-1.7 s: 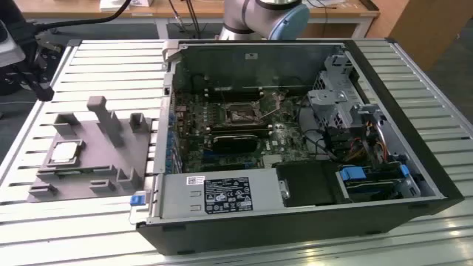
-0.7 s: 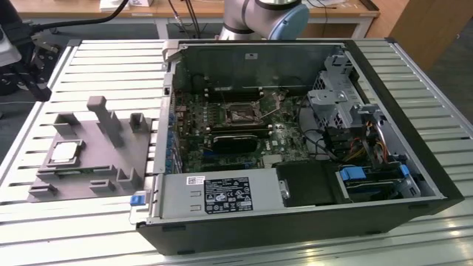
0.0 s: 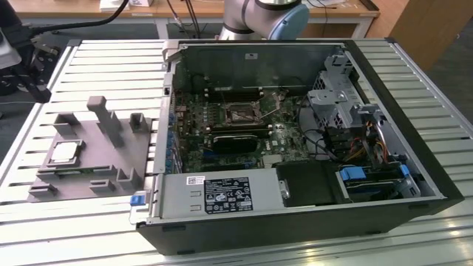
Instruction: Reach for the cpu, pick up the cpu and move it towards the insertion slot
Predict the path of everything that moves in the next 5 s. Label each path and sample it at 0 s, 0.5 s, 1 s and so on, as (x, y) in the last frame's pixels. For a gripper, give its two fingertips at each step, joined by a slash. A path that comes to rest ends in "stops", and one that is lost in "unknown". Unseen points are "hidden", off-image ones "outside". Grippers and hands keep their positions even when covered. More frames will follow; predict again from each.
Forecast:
gripper: (52, 99)/(52, 99) (57, 104)/(49, 105) (59, 110)/(37, 111) (63, 114)/(31, 116) (67, 117)/(30, 120) (69, 121)/(32, 123) (69, 124)/(33, 126) (69, 126)/(33, 129) (69, 129)/(34, 131) (71, 132)/(36, 134) (72, 134)/(38, 137)

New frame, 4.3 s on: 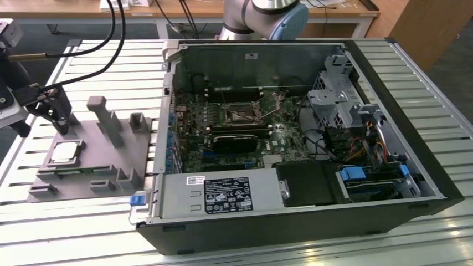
gripper: (70, 131)/(35, 133) (71, 134)/(37, 136) (73, 136)/(39, 138) (74, 139)/(41, 141) (77, 140)/(40, 143) (78, 142)/(43, 145) (80, 144)/(45, 146) (82, 146)/(47, 149) (83, 147)/(49, 149) stops

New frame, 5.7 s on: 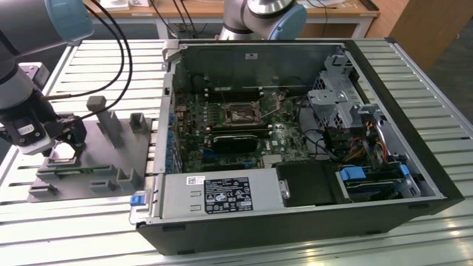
silver square CPU: (65, 151) (65, 151) (64, 151) (62, 148) (60, 146) (57, 143) (53, 139) (47, 132) (40, 125) (33, 118) (24, 109)
gripper: (85, 151)/(56, 153) (84, 151)/(56, 153) (84, 152)/(57, 154) (82, 152)/(60, 154) (81, 151)/(59, 153) (78, 147)/(55, 149) (73, 141)/(50, 142) (67, 134)/(43, 136) (62, 127)/(37, 129) (55, 120)/(29, 121) (49, 111)/(21, 113)

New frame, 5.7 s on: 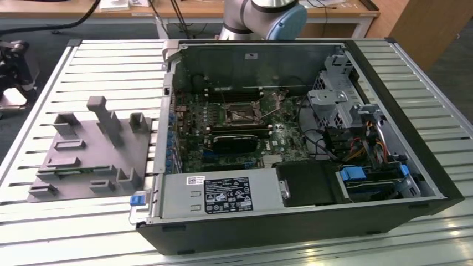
silver square CPU: (13, 98) (13, 93) (13, 88) (13, 83) (20, 80) (33, 80) (46, 79) (61, 79) (76, 78) (91, 78) (106, 77)
gripper: (38, 99)/(9, 100) (30, 89)/outside (27, 83)/outside (36, 82)/(5, 83) (48, 82)/(18, 83) (60, 82)/(30, 83) (72, 81)/(43, 83) (86, 81)/(57, 82) (101, 81)/(72, 82) (115, 80)/(87, 81) (129, 80)/(101, 81)

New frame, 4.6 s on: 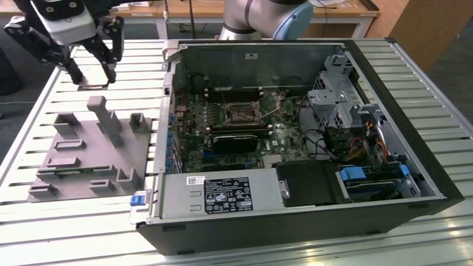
silver square CPU: (94, 78) (109, 77) (123, 77) (138, 76) (151, 75) (164, 75) (176, 74) (188, 74) (200, 73) (211, 73) (220, 73)
gripper: (118, 80)/(90, 81) (132, 80)/(104, 81) (146, 79)/(118, 80) (160, 79)/(133, 80) (172, 77)/(146, 78) (183, 76)/(158, 76) (195, 75)/(170, 76) (207, 74)/(182, 75) (218, 74)/(193, 75) (227, 74)/(203, 75) (237, 74)/(213, 75)

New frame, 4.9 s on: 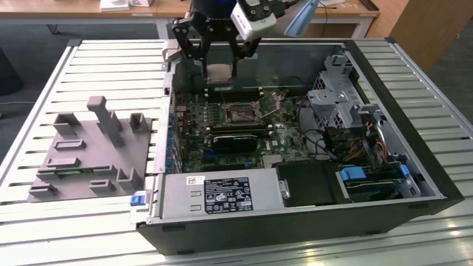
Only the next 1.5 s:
silver square CPU: (219, 73) (226, 73) (233, 73) (240, 73)
gripper: (235, 74)/(211, 75) (244, 75)/(221, 75) (253, 75)/(229, 75) (256, 75)/(233, 75)

